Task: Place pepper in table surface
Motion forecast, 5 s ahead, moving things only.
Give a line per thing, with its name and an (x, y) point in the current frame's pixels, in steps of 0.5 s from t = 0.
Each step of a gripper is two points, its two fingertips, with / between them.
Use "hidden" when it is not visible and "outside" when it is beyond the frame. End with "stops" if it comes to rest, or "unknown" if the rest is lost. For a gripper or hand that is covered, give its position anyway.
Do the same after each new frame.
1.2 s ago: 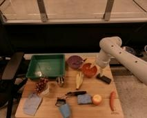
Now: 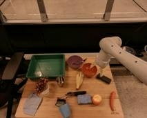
red chili pepper: (112, 101) (112, 101) (112, 101) (112, 101) (112, 101) (112, 101) (112, 101) (112, 101) (112, 101) (111, 94) (110, 85)
robot's right gripper: (101, 77)/(91, 68) (101, 77)/(91, 68) (101, 77)/(91, 68) (105, 83)/(94, 74) (119, 92)/(108, 82) (121, 94)/(111, 83) (119, 97)/(109, 86) (119, 104)/(108, 93) (117, 103)/(111, 97) (116, 95)/(115, 94) (113, 83)/(113, 82)

